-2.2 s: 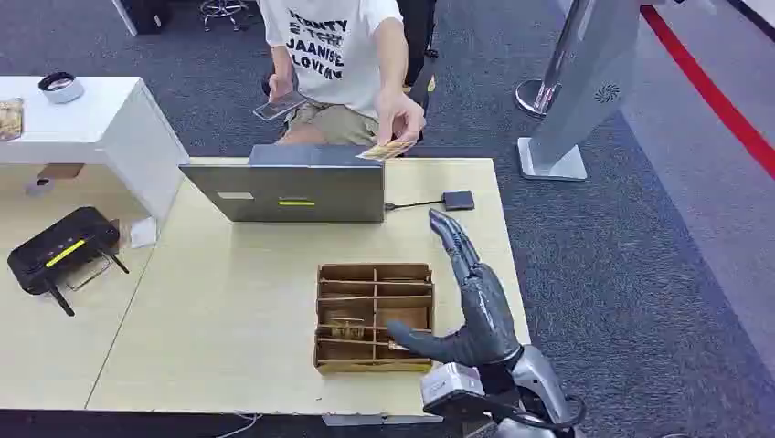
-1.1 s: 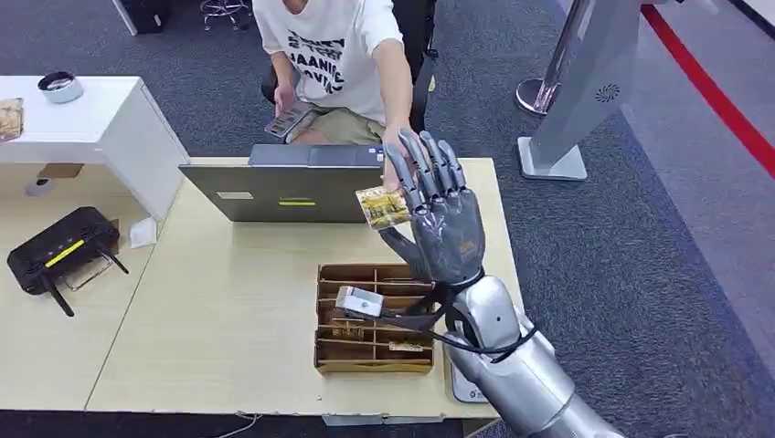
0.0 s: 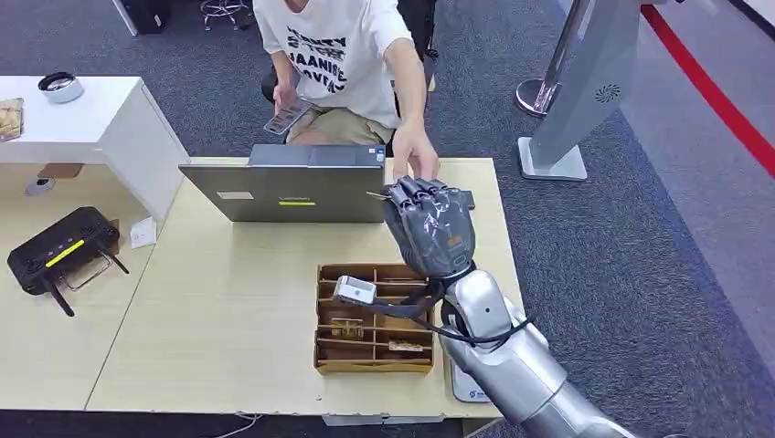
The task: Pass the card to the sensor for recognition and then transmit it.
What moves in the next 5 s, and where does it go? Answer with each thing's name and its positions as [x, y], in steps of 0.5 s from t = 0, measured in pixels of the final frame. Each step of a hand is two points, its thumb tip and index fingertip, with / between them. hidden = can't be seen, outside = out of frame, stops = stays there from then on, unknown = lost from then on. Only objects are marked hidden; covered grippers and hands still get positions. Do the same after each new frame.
yellow printed card: [394, 197] [404, 221] [414, 245] [434, 262] [462, 274] [490, 287] [491, 300] [486, 315] [487, 329] [493, 341] [493, 345]
smartphone: [288, 116] [305, 112] [323, 107] [328, 105] [326, 104] [324, 103] [325, 104] [327, 106] [334, 107] [337, 108] [321, 106]
robot hand: [389, 203]/[391, 189] [407, 225]/[415, 209] [425, 247]/[440, 230] [448, 263]/[466, 248] [475, 277]/[494, 264] [502, 290]/[522, 280] [502, 303]/[522, 292] [495, 316]/[513, 304] [495, 332]/[511, 317] [501, 346]/[513, 329] [501, 350]/[511, 333]
human hand on the left: [277, 113]/[291, 114] [294, 107]/[309, 104] [311, 102]/[328, 95] [315, 100]/[332, 91] [312, 100]/[327, 92] [309, 100]/[322, 93] [310, 103]/[321, 95] [312, 107]/[321, 97] [319, 110]/[326, 99] [322, 112]/[329, 99] [307, 107]/[315, 96]
human hand on the right: [398, 180]/[419, 185] [376, 143]/[387, 154] [353, 106]/[355, 124] [343, 91]/[341, 112] [340, 91]/[339, 112] [338, 92]/[336, 112] [339, 93]/[338, 113] [340, 94]/[341, 113] [347, 99]/[350, 114] [353, 104]/[355, 114] [339, 103]/[338, 112]

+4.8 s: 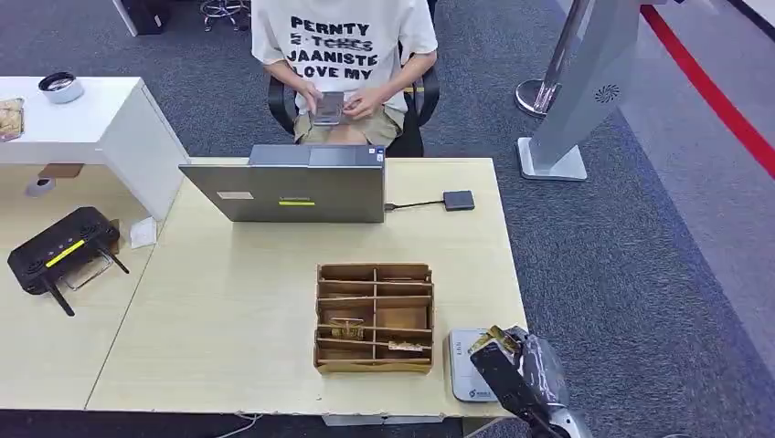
smartphone: [328, 108] [313, 105] [308, 105] [317, 108] [323, 110] [321, 111] [311, 109] [308, 113] [332, 115] [333, 115] [329, 121]
human hand on the left: [314, 110]/[322, 98] [299, 104]/[308, 94] [295, 103]/[304, 95] [304, 106]/[311, 97] [309, 113]/[316, 99] [308, 111]/[315, 98] [297, 107]/[305, 97] [294, 111]/[304, 102] [332, 100]/[328, 110] [308, 116]/[302, 132] [328, 133]/[322, 154]
human hand on the right: [346, 103]/[345, 113] [330, 103]/[329, 111] [326, 102]/[324, 111] [334, 106]/[333, 114] [341, 107]/[340, 115] [339, 107]/[337, 116] [328, 106]/[325, 115] [327, 108]/[322, 119] [335, 97]/[344, 117] [337, 94]/[339, 114] [337, 100]/[335, 121]

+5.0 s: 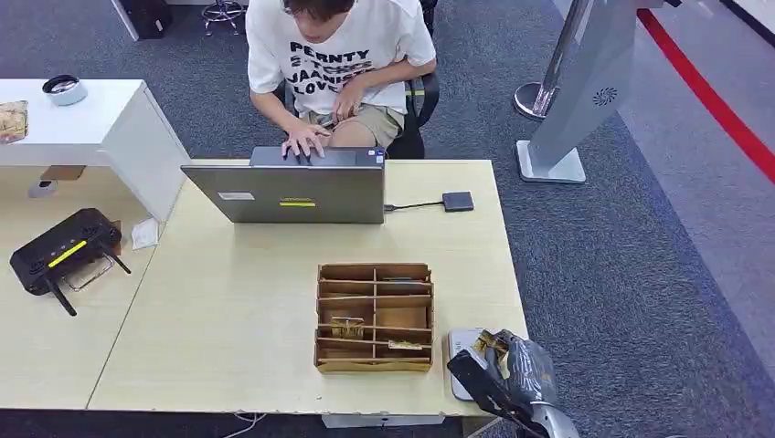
yellow printed card: [487, 346] [487, 346] [487, 346] [487, 346] [487, 346] [494, 348] [512, 338] [550, 312] [593, 307] [569, 275] [515, 215]
robot hand: [489, 351]/[500, 334] [489, 351]/[500, 334] [489, 351]/[500, 334] [489, 351]/[500, 334] [489, 351]/[500, 334] [495, 354]/[505, 338] [514, 344]/[527, 331] [555, 320]/[572, 310] [598, 316]/[614, 307] [576, 284]/[591, 276] [522, 224]/[533, 213]
human hand on the right: [337, 100]/[335, 121] [332, 100]/[334, 119] [328, 100]/[332, 117] [325, 103]/[328, 117] [325, 103]/[327, 117] [325, 103]/[327, 117] [325, 103]/[327, 117] [328, 103]/[331, 117] [348, 103]/[351, 117] [394, 136]/[407, 145] [420, 134]/[425, 157]

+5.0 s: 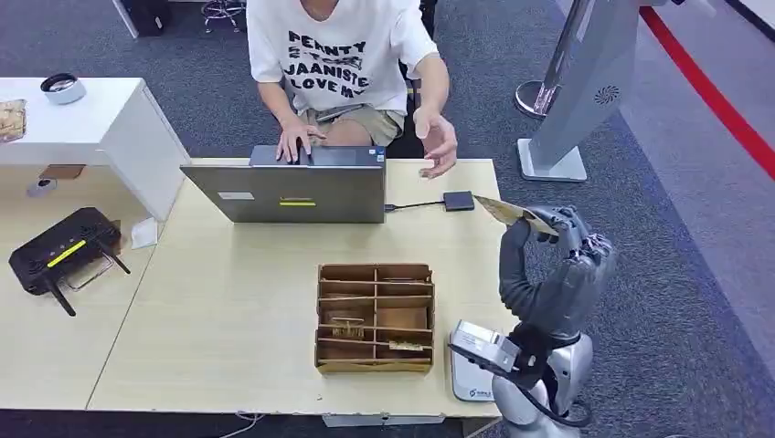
yellow printed card: [515, 215] [454, 166] [420, 161] [394, 172] [378, 152] [362, 132] [356, 121] [363, 125] stops
robot hand: [522, 224]/[533, 213] [459, 175]/[464, 162] [408, 173]/[411, 159] [403, 206]/[403, 137] [411, 232]/[413, 180] [418, 258]/[422, 223] [418, 278]/[419, 259] [404, 289]/[400, 279] [384, 294]/[385, 278] [383, 294]/[383, 270] [383, 293]/[382, 261]
human hand on the right: [420, 134]/[425, 157] [452, 128]/[440, 189] [412, 152]/[430, 165] [395, 168]/[402, 180] [376, 148]/[380, 159] [358, 127]/[358, 138] [350, 117]/[350, 127] [358, 121]/[359, 131] stops

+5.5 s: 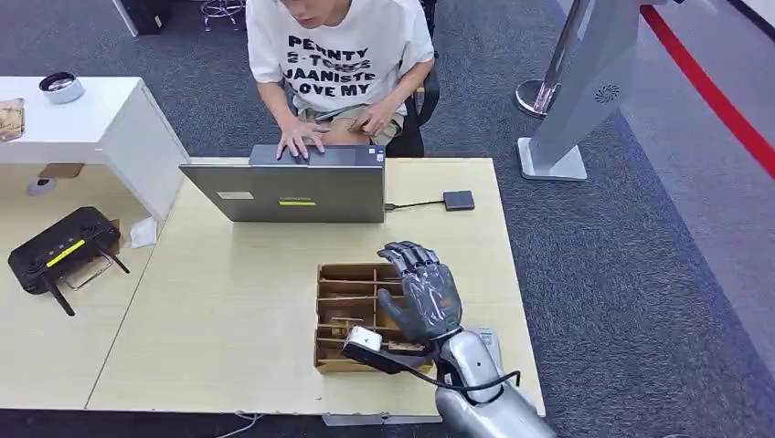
yellow printed card: [362, 125] [362, 125] [362, 125] [366, 127] [366, 127] [366, 127] [366, 127] [366, 127] [366, 127] [366, 127] [384, 124]
brownish-gold printed card: [401, 281] [401, 281] [401, 281] [412, 274] [419, 268] [422, 266] [423, 259] [429, 245] [440, 234] [448, 226] [449, 225]
robot hand: [383, 293]/[380, 253] [386, 291]/[386, 257] [394, 288]/[396, 264] [408, 283]/[409, 264] [414, 276]/[416, 260] [417, 272]/[419, 257] [420, 265]/[423, 251] [428, 250]/[432, 236] [444, 240]/[448, 227] [454, 234]/[459, 220] [455, 233]/[460, 219]
human hand on the right: [356, 122]/[361, 131] [356, 122]/[360, 130] [356, 121]/[359, 130] [367, 122]/[367, 130] [364, 124]/[367, 132] [363, 124]/[367, 132] [367, 123]/[369, 131] [363, 124]/[367, 132] [365, 124]/[369, 132] [365, 124]/[368, 132] [382, 120]/[385, 128]

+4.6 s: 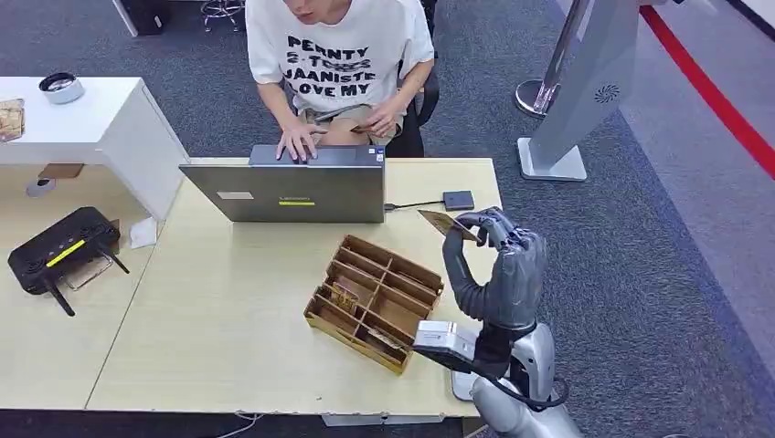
yellow printed card: [366, 127] [389, 123] [413, 177] [413, 179] hidden hidden hidden hidden hidden hidden [411, 177]
brownish-gold printed card: [448, 225] [449, 225] [449, 225] [449, 225] [406, 174] hidden hidden hidden hidden hidden [426, 173]
robot hand: [454, 233]/[459, 219] [455, 232]/[460, 219] [455, 232]/[460, 219] [455, 232]/[460, 219] [410, 186]/[408, 170] [380, 157]/[373, 133] [379, 159]/[372, 124] [378, 162]/[372, 116] [385, 171]/[393, 108] [396, 183]/[429, 100] [407, 196]/[464, 93]
human hand on the left: [326, 131]/[316, 156] [326, 129]/[316, 155] [326, 129]/[317, 151] [326, 129]/[317, 151] [325, 129]/[317, 149] [324, 128]/[317, 149] [323, 127]/[315, 150] [322, 126]/[314, 151] [317, 107]/[305, 125] [309, 76]/[292, 82] [300, 45]/[278, 38]
human hand on the right: [363, 125]/[367, 132] [386, 119]/[390, 127] [417, 177]/[426, 183] [409, 169]/[418, 180] [396, 143]/[407, 155] [391, 126]/[403, 137] [392, 122]/[405, 133] [393, 118]/[407, 129] [400, 127]/[414, 135] [411, 144]/[424, 149] [422, 161]/[433, 163]

